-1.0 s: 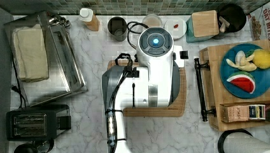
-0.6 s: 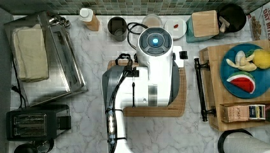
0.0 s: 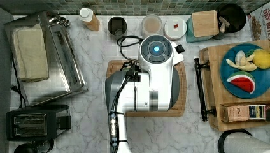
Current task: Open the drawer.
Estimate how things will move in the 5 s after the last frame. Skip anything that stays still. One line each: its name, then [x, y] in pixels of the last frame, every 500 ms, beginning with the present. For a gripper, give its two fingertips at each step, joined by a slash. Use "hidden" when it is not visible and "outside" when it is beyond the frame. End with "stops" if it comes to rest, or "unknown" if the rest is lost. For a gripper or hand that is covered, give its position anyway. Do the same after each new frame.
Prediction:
gripper: [163, 76]/[143, 70] [174, 77]/[154, 77] [190, 82]/[170, 84] [206, 83]/[186, 84] [209, 84]/[189, 85] [207, 84]/[187, 85] [206, 84]/[188, 85] [205, 87]/[187, 88] [204, 91]/[187, 91] [204, 91]/[186, 90] [202, 91]/[185, 88]

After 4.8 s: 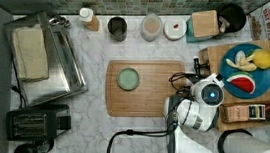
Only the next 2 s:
wooden drawer with black handle: [239, 86] [226, 88] [204, 90] [199, 91] [196, 91]
gripper: [204, 91]/[186, 89] [192, 90]/[175, 87] [166, 89]/[150, 89] [158, 91]/[142, 91] [158, 91]/[142, 90]

